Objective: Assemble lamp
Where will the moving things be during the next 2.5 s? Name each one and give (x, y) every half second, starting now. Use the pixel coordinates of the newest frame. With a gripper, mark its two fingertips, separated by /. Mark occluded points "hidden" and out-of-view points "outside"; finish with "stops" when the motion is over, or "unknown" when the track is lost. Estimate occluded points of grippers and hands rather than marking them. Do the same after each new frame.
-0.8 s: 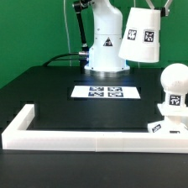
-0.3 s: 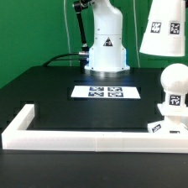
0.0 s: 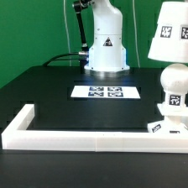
white lamp shade: (173, 33) (175, 52) (177, 70) (178, 84) (176, 91) (176, 91)
gripper: outside outside outside outside (186, 60)/outside (175, 43)/outside

